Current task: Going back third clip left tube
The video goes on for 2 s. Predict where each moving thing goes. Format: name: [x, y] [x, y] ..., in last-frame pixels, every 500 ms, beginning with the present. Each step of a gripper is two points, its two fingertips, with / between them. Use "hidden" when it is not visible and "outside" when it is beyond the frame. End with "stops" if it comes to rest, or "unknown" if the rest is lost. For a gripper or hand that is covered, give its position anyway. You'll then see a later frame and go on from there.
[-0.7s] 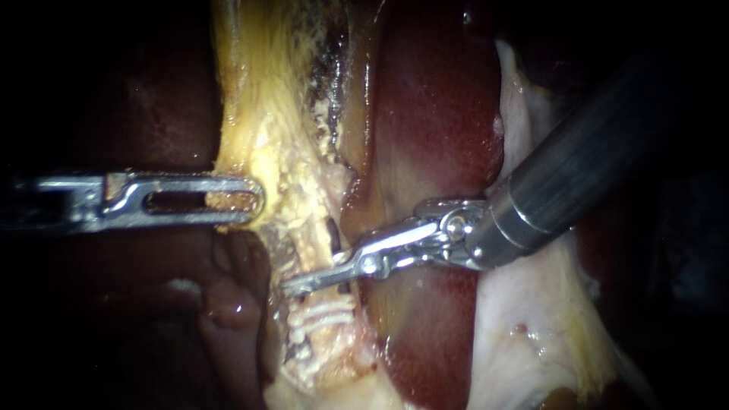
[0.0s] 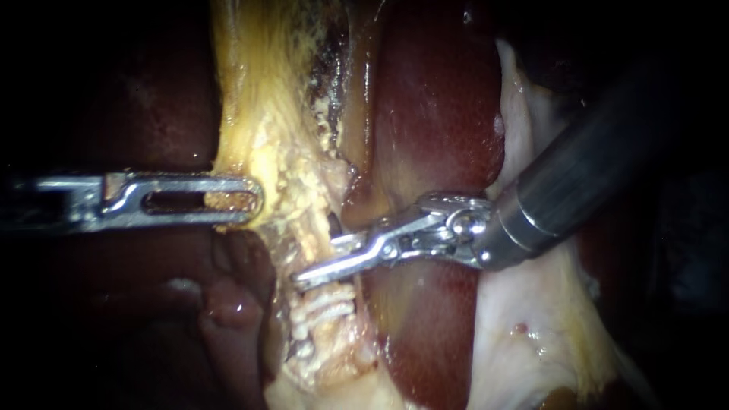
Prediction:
white surgical clip: [320, 265] [321, 264] [322, 263] [327, 261] [340, 260]
yellowish gallbladder with duct: [286, 157] [284, 157] [282, 157] [291, 156] [315, 155]
left gripper: [263, 196]/[261, 207] [260, 195]/[258, 206] [257, 194]/[255, 206] [271, 190]/[268, 201] [311, 181]/[307, 192]
right gripper: [294, 281]/[298, 253] [352, 279]/[349, 234] [410, 277]/[399, 216] [445, 274]/[430, 202] [444, 270]/[432, 196]

